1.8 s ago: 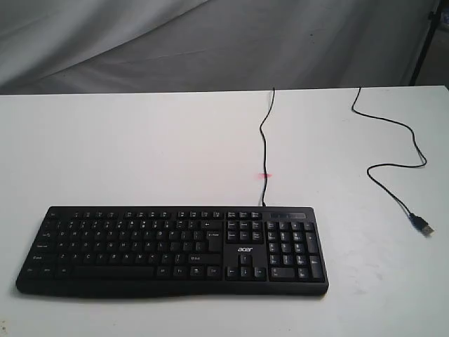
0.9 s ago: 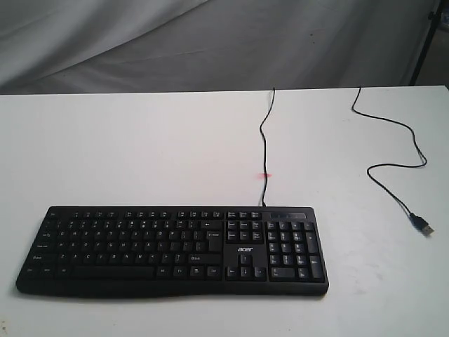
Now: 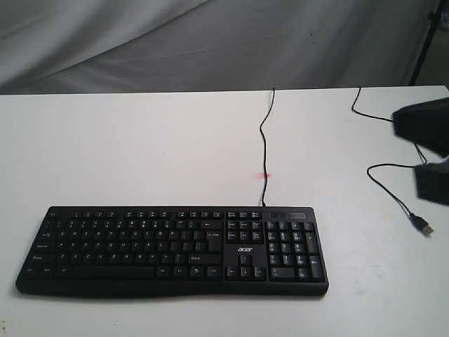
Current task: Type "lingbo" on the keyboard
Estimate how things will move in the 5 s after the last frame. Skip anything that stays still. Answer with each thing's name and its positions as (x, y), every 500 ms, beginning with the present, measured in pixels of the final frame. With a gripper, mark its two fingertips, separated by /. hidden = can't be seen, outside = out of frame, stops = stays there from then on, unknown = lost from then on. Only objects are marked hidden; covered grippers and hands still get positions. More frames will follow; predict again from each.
robot's right gripper: (396, 123)/(396, 123) (236, 184)/(236, 184) (146, 210)/(146, 210) (149, 224)/(149, 224) (157, 234)/(157, 234) (152, 239)/(152, 239) (152, 240)/(152, 240) (153, 241)/(153, 241) (155, 245)/(155, 245) (147, 237)/(147, 237) (143, 226)/(143, 226)

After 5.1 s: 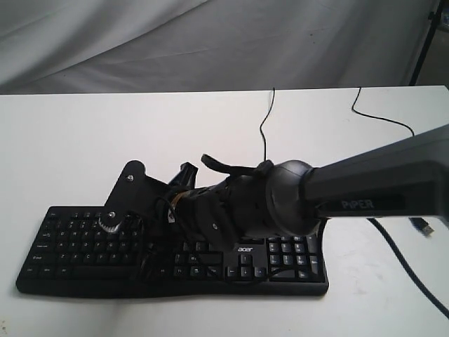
robot's right gripper: (142, 224)/(142, 224) (145, 229)/(145, 229) (143, 226)/(143, 226) (121, 243)/(121, 243) (122, 254)/(122, 254) (122, 255)/(122, 255) (113, 248)/(113, 248) (98, 239)/(98, 239) (104, 239)/(104, 239) (106, 242)/(106, 242) (107, 243)/(107, 243)

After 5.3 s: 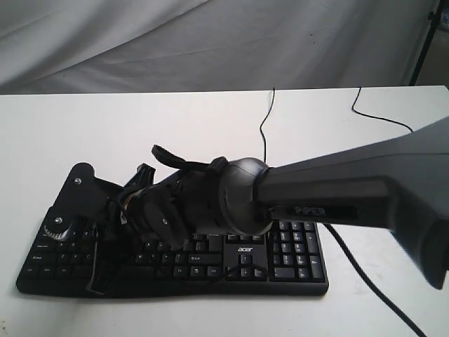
robot's right gripper: (101, 233)/(101, 233) (107, 245)/(107, 245) (105, 250)/(105, 250) (110, 257)/(110, 257) (102, 239)/(102, 239) (143, 223)/(143, 223) (153, 215)/(153, 215) (156, 222)/(156, 222) (159, 230)/(159, 230) (159, 230)/(159, 230) (170, 174)/(170, 174)

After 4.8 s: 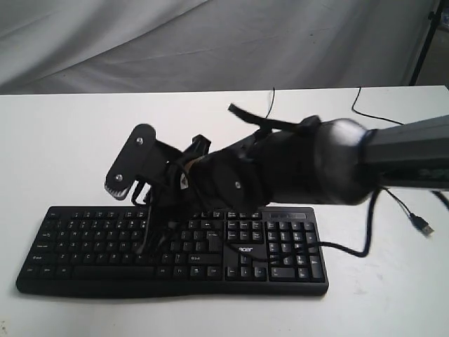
robot's right gripper: (151, 203)/(151, 203) (258, 185)/(258, 185) (295, 207)/(295, 207) (358, 181)/(358, 181) outside outside outside outside stops

